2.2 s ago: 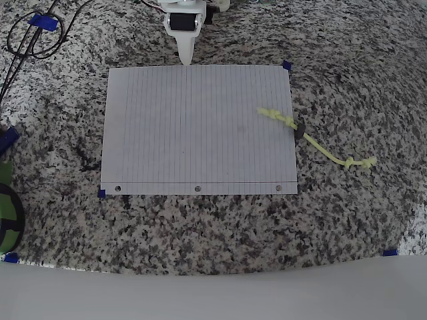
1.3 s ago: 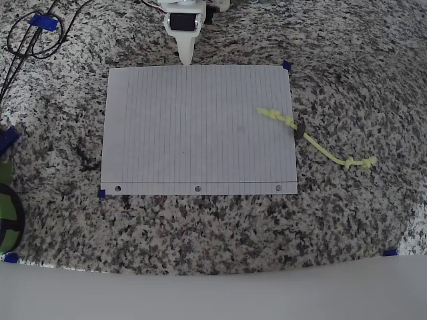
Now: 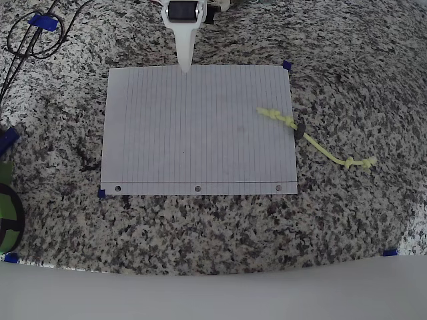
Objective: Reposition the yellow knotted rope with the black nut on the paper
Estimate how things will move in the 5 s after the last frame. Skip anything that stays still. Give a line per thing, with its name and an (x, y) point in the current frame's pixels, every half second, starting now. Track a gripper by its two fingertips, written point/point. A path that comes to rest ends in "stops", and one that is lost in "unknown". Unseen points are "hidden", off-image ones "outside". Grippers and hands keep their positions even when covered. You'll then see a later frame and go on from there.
yellow knotted rope with black nut: (315, 140) (315, 140) (315, 140) (315, 140) (315, 140) (315, 140) (315, 140) (315, 140) (315, 140) (316, 135) (298, 130)
white gripper with green tape: (185, 72)/(186, 70) (223, 78)/(222, 76) (260, 84)/(259, 81) (265, 98)/(264, 94) (270, 113)/(270, 107) (268, 116)/(269, 103) (269, 121)/(271, 103) (273, 123)/(275, 106) (277, 124)/(279, 110) (279, 121)/(280, 115) (266, 117)/(267, 112)

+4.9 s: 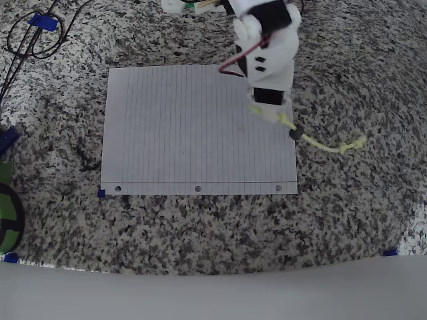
yellow knotted rope with black nut: (308, 133) (262, 116) (212, 99) (160, 79) (111, 62) (125, 75) (143, 84) (161, 88) (180, 92) (194, 99) (197, 104)
white gripper with green tape: (270, 121)/(270, 115) (250, 102)/(253, 97) (189, 75)/(193, 71) (145, 67)/(148, 63) (103, 46)/(99, 41) (127, 58)/(119, 53) (174, 67)/(162, 67) (208, 77)/(196, 81) (230, 78)/(221, 85) (244, 79)/(232, 85) (236, 83)/(217, 86)

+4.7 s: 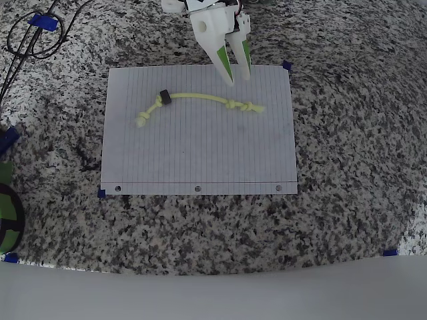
white gripper with green tape: (248, 79)/(232, 85) (229, 85)/(207, 86) (207, 87)/(191, 82) (187, 90)/(175, 80) (164, 100)/(151, 89) (146, 112)/(132, 100) (149, 119)/(137, 107) (156, 120)/(146, 111) (152, 119)/(147, 113) (150, 120)/(146, 114) (145, 119)/(140, 113)

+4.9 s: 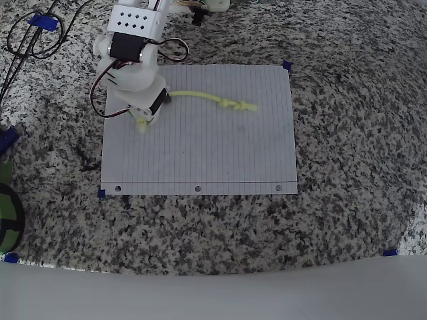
yellow knotted rope with black nut: (194, 105) (173, 108) (151, 103) (122, 69) (74, 51) (117, 71) (156, 88) (175, 89) (181, 87) (184, 87) (188, 88)
white gripper with green tape: (149, 121)/(144, 115) (128, 113)/(123, 107) (107, 96)/(103, 90) (88, 44)/(89, 39) (47, 30)/(45, 23) (114, 53)/(105, 50) (177, 72)/(162, 73) (220, 73)/(207, 81) (235, 71)/(226, 78) (240, 72)/(234, 79) (246, 74)/(238, 81)

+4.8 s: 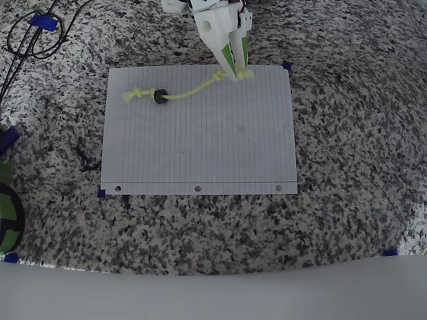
yellow knotted rope with black nut: (187, 87) (190, 90) (193, 92) stops
white gripper with green tape: (243, 73)/(237, 81) (250, 74)/(239, 82) (257, 75)/(241, 82) (237, 80)/(219, 85) (185, 75)/(180, 74) (187, 65)/(187, 63) stops

